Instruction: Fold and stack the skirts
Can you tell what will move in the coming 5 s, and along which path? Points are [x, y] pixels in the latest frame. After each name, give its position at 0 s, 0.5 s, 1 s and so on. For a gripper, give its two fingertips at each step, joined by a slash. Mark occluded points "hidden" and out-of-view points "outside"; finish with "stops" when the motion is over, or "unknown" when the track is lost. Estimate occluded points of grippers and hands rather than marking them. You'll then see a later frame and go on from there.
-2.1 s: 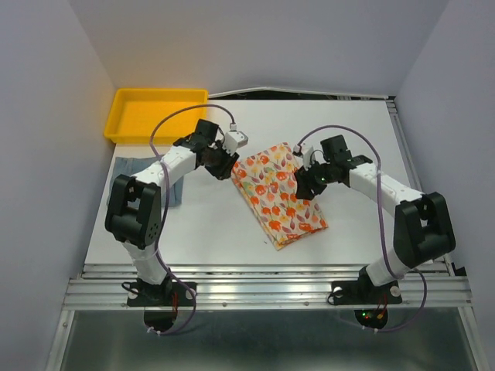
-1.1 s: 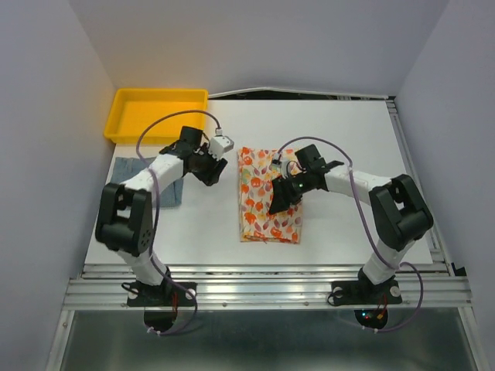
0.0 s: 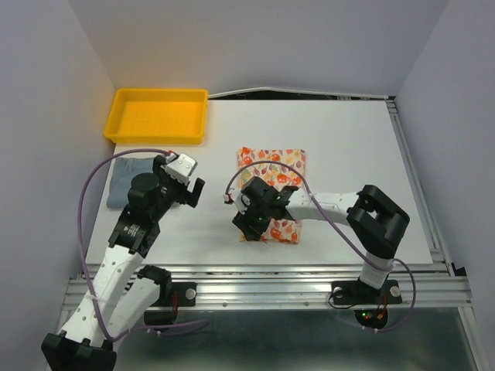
orange floral skirt: [271, 196] [271, 191] [266, 192] [270, 186] [275, 181] [276, 181] [275, 182] [275, 182] [276, 181] [274, 181] [271, 181]
robot's left gripper: [177, 167]/[202, 182] [179, 168]/[203, 183] [181, 164]/[202, 184] [194, 203]/[193, 228] [220, 192]/[214, 217] [249, 213]/[241, 233] [259, 210]/[251, 228] [260, 206]/[252, 225] [252, 209]/[250, 235] [248, 206]/[249, 234] [247, 217]/[242, 243]
robot's right gripper: [246, 239]/[252, 227] [240, 233]/[249, 216] [235, 227]/[236, 224] [243, 217]/[243, 216] [241, 207]/[241, 206] [244, 208]/[244, 207] [243, 209]/[244, 209] [245, 209]/[246, 208] [240, 212]/[248, 205] [236, 216]/[245, 205] [237, 205]/[237, 205]

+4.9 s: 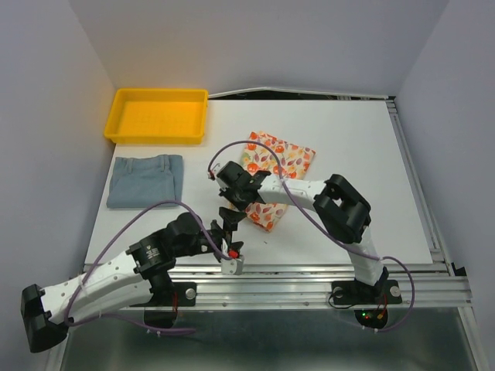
orange floral skirt: [271, 180] [268, 184] [266, 189] [266, 189] [266, 190] [265, 192] [266, 195] [259, 209] [252, 217] stops
robot's left gripper: [247, 215]/[243, 242] [248, 218]/[240, 240] [254, 215]/[245, 234] [260, 215]/[254, 227] [250, 224]/[249, 225] [252, 225]/[251, 226] [254, 226]/[254, 227] [260, 222]/[259, 224] [257, 203]/[257, 205] [262, 198]/[261, 200] [262, 165]/[259, 184]
robot's right gripper: [238, 204]/[238, 204] [237, 212]/[237, 212] [237, 218]/[237, 218] [237, 218]/[237, 218] [235, 198]/[250, 187] [266, 156]/[280, 148] [264, 167]/[273, 162] [258, 188]/[261, 184] [253, 200]/[256, 197] [252, 201]/[256, 198] [254, 194]/[258, 191]

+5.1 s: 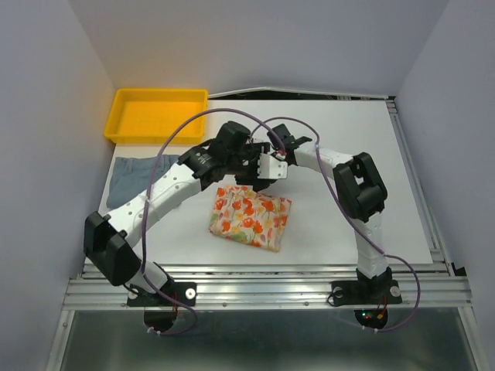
orange floral skirt: [251, 218] [251, 218] [251, 218] [250, 218] [247, 217] [241, 213] [243, 208] [246, 204] [249, 198] stops
robot's left gripper: [259, 157]/[259, 176] [228, 178]/[236, 193] [231, 193]/[240, 205] [236, 198]/[236, 199] [240, 182]/[241, 182] [237, 187]/[238, 187] [238, 182]/[239, 182] [240, 181]/[242, 182] [228, 171]/[235, 173] [232, 204]/[234, 204] [216, 172]/[227, 178]
robot's right gripper: [253, 191]/[258, 187] [250, 186]/[254, 183] [251, 192]/[254, 189] [250, 195]/[253, 192] [248, 197]/[251, 195] [249, 196]/[253, 193] [260, 165]/[268, 160] [260, 216]/[265, 218] [267, 199]/[273, 199] [261, 177]/[267, 176] [248, 156]/[255, 153]

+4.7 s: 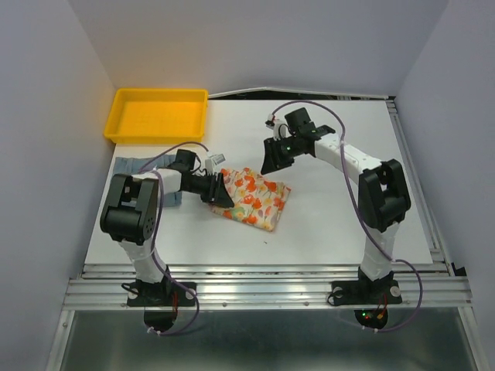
orange floral skirt: [251, 199] [250, 199] [250, 199] [251, 199] [254, 200] [256, 199] [255, 195] [255, 193] [257, 191] [260, 191] [262, 191]
robot's left gripper: [230, 204]/[235, 204] [205, 175]/[217, 177] [207, 195]/[218, 191] [215, 200]/[221, 199] [223, 202]/[229, 201] [216, 194]/[228, 193] [219, 201]/[231, 199] [226, 201]/[235, 197] [210, 203]/[224, 196] [223, 204]/[232, 194] [237, 204]/[245, 193]
robot's right gripper: [261, 172]/[267, 171] [235, 163]/[244, 159] [232, 170]/[242, 166] [221, 175]/[231, 171] [220, 182]/[232, 177] [226, 180]/[226, 180] [228, 170]/[228, 170] [226, 170]/[226, 170] [230, 165]/[230, 165] [236, 163]/[236, 163] [236, 169]/[236, 169]

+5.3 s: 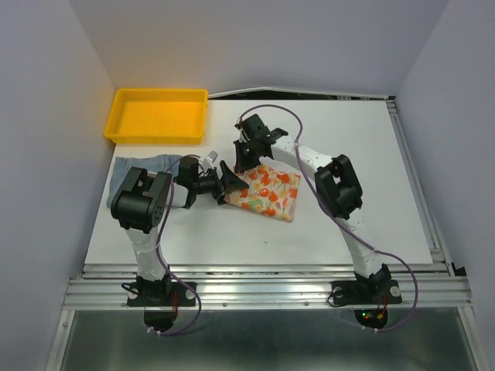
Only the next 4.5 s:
orange floral skirt: [262, 192] [263, 191] [250, 188] [210, 180] [165, 169] [153, 169] [150, 174] [145, 175] stops
robot's left gripper: [239, 197]/[247, 186] [243, 187]/[250, 181] [235, 184]/[236, 184] [189, 169]/[189, 169] [146, 160]/[146, 160] [131, 160]/[132, 160] [127, 173]/[128, 173] [105, 164]/[126, 164] [137, 125]/[163, 132] [202, 146]/[224, 155]
robot's right gripper: [235, 172]/[235, 172] [235, 171]/[235, 171] [238, 151]/[258, 150] [264, 130]/[286, 128] [264, 139]/[287, 136] [264, 139]/[286, 136] [264, 142]/[286, 138] [267, 143]/[289, 139] [319, 141]/[342, 143] [319, 187]/[341, 187]

